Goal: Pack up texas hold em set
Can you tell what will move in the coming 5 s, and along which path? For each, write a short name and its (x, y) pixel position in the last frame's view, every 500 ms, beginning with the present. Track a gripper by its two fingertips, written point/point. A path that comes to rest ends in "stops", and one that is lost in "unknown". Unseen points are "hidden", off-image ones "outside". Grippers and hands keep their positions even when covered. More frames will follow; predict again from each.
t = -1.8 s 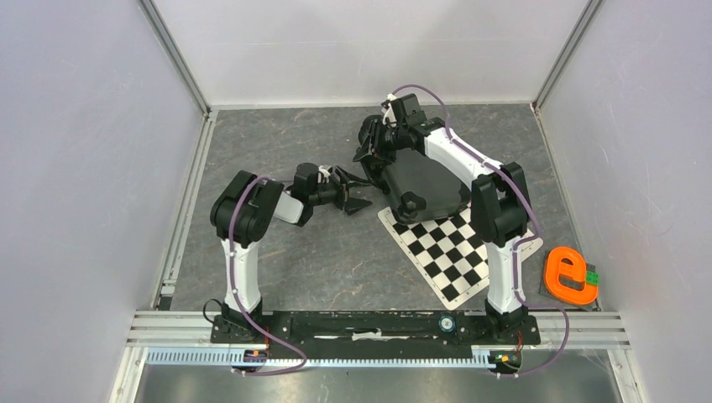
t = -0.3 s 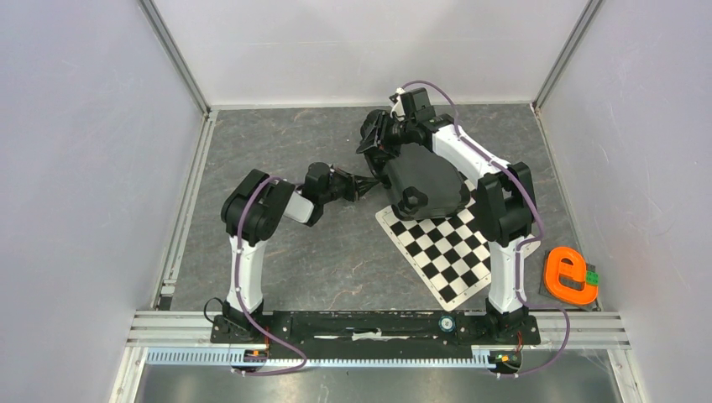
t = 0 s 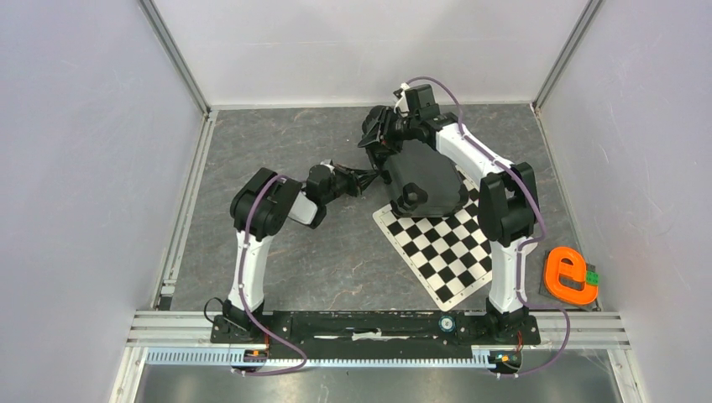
black poker set case: (417, 169) (417, 169) (415, 171) (412, 175) (405, 178) (405, 178) (405, 178) (406, 176) (413, 173) stops
black and white checkered mat: (455, 229) (455, 229) (455, 229) (456, 228) (461, 231) (462, 232) (462, 231) (464, 229) (474, 223) stops
robot's left gripper: (379, 171)/(379, 171) (363, 166)/(363, 166) (325, 167)/(325, 167) (323, 176)/(323, 176) (320, 185)/(320, 184) (323, 187)/(325, 184) (342, 193)/(352, 182) (349, 189)/(360, 179) (355, 187)/(369, 182) (355, 184)/(368, 192) (365, 178)/(377, 186)
robot's right gripper: (359, 145)/(365, 150) (360, 144)/(365, 148) (342, 146)/(359, 156) (336, 171)/(352, 176) (325, 198)/(350, 185) (348, 163)/(376, 153) (370, 198)/(396, 180) (391, 201)/(416, 185) (399, 193)/(424, 180) stops

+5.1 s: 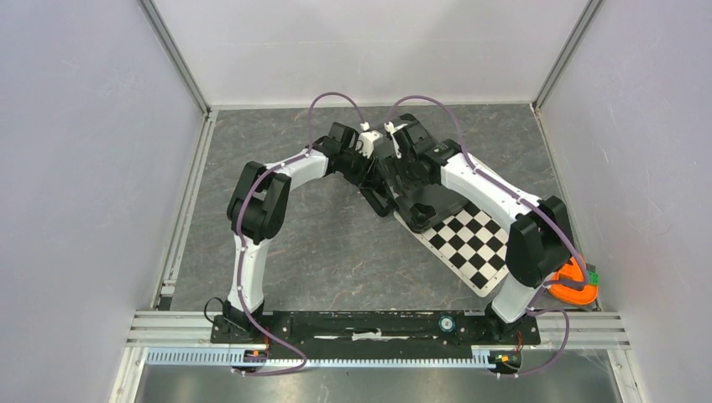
robot's left gripper: (369, 182)/(375, 186) (370, 181)/(377, 186) (366, 188)/(374, 191) (365, 187)/(365, 187) (361, 196)/(371, 198) (339, 205)/(351, 203) (336, 202)/(349, 199) (324, 197)/(340, 195) (311, 208)/(330, 207) (316, 223)/(337, 214) (329, 227)/(349, 217)
robot's right gripper: (397, 192)/(423, 180) (404, 189)/(430, 180) (405, 186)/(430, 177) (407, 195)/(432, 186) (388, 200)/(412, 189) (382, 207)/(403, 189) (379, 208)/(399, 189) (378, 207)/(401, 190) (385, 209)/(406, 193) (380, 212)/(403, 193) (390, 225)/(416, 205)

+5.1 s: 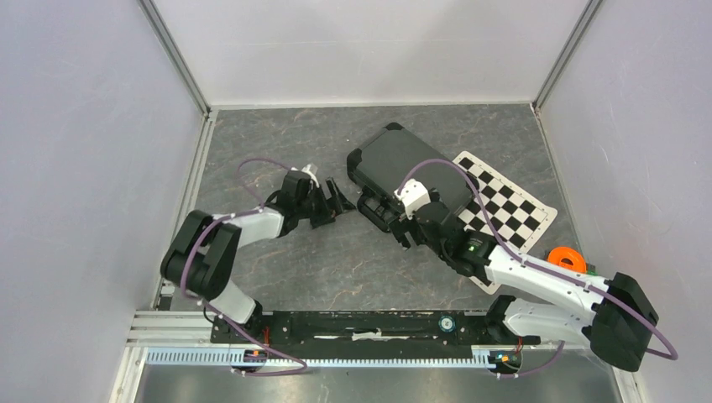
robot's left gripper: (335, 218)/(354, 208) (357, 198)/(371, 192) (367, 198)/(370, 195) (373, 197)/(375, 193) (378, 193)/(379, 189) (367, 203)/(373, 200) (366, 224)/(373, 220) (368, 214)/(378, 213) (377, 211)/(385, 212) (380, 216)/(384, 215) (382, 215)/(382, 215)
robot's right gripper: (397, 228)/(423, 209) (407, 220)/(433, 205) (394, 203)/(415, 191) (386, 206)/(409, 190) (381, 209)/(401, 192) (390, 201)/(402, 192) stops

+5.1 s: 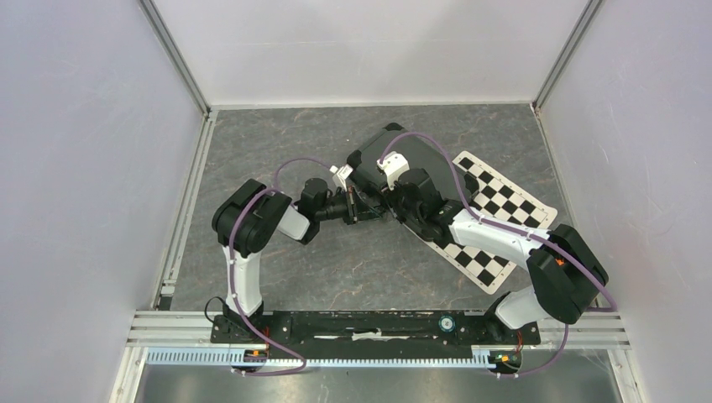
robot's right gripper: (388, 199)/(397, 193) (388, 198)/(397, 193) (388, 198)/(397, 193) (387, 197)/(393, 192) (383, 199)/(393, 192) (388, 200)/(399, 192) (391, 200)/(404, 192) (395, 201)/(410, 192) (393, 201)/(409, 191) (398, 199)/(414, 190) (391, 203)/(406, 191)

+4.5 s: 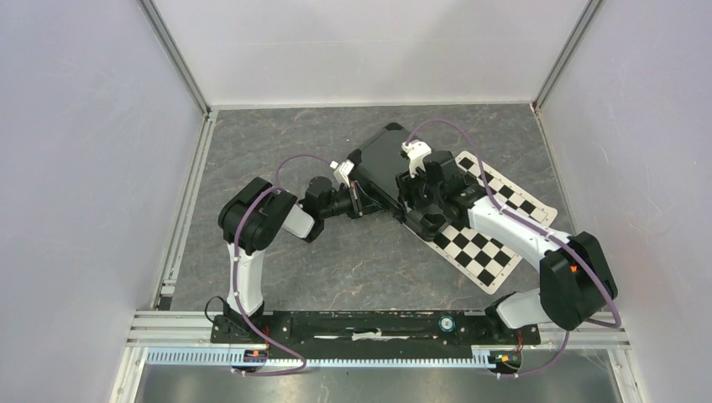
robot's left gripper: (385, 207)/(385, 207) (385, 207)/(385, 207) (375, 221)/(375, 221) (361, 224)/(361, 224) (367, 220)/(367, 220) (373, 221)/(373, 221) (374, 220)/(374, 220) (379, 201)/(379, 201) (358, 198)/(358, 198) (333, 202)/(334, 202) (325, 209)/(328, 208)
robot's right gripper: (399, 199)/(414, 190) (391, 203)/(406, 191) (386, 204)/(403, 190) (379, 203)/(399, 186) (379, 204)/(399, 187) (382, 205)/(402, 188) (382, 205)/(403, 188) (383, 205)/(403, 188) (378, 210)/(400, 189) (372, 210)/(394, 189) (362, 222)/(377, 204)

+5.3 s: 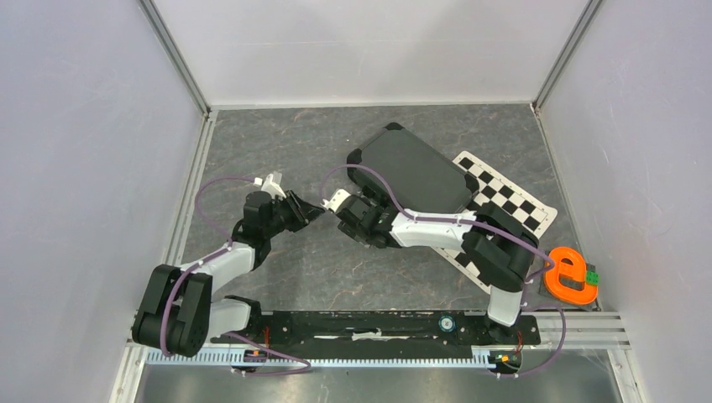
robot's left gripper: (319, 211)/(323, 209) (319, 214)/(323, 212) (312, 216)/(329, 207) (313, 216)/(329, 207) (347, 221)/(352, 217) (362, 216)/(365, 210) (368, 220)/(370, 215) (373, 216)/(374, 214) (374, 211)/(374, 211) (375, 210)/(375, 210) (382, 201)/(383, 200)
robot's right gripper: (366, 232)/(377, 217) (368, 221)/(374, 214) (370, 217)/(371, 217) (370, 209)/(370, 209) (377, 207)/(386, 199) (398, 198)/(408, 191) (397, 198)/(406, 191) (397, 198)/(406, 191) (398, 198)/(407, 192) (397, 195)/(400, 193) (397, 194)/(399, 192)

